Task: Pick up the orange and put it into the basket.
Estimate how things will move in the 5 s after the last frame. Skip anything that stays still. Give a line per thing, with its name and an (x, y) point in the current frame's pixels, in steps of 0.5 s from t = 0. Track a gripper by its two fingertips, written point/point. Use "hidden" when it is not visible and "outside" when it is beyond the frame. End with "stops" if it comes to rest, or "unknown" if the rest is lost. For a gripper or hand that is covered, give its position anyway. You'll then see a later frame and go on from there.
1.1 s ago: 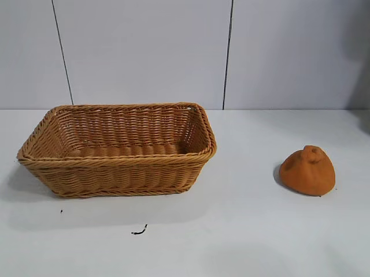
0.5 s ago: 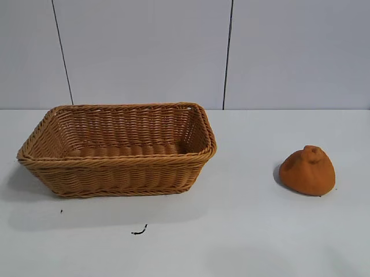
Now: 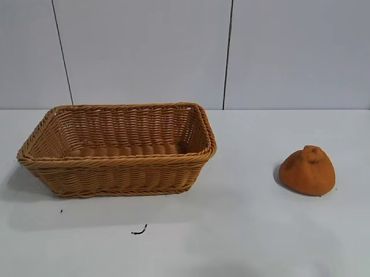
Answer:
soft orange toy: (308, 172) (308, 172) (309, 173) (302, 165) (267, 123) (232, 81) (179, 89) (135, 140) (134, 149) stops
black robot gripper: outside outside outside (270, 157)/(326, 162) (247, 115)/(287, 116) (223, 73)/(248, 70) (176, 82)/(192, 77) (124, 124)/(154, 121) (143, 96)/(197, 97) (226, 63)/(278, 64) (285, 70)/(339, 72)

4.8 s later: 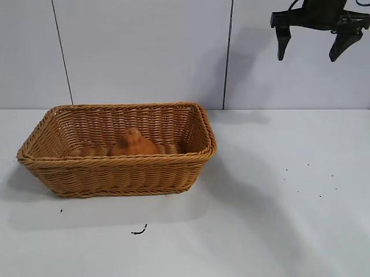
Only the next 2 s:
black robot gripper: (280, 60)/(332, 61) (294, 91)/(352, 95) outside outside outside

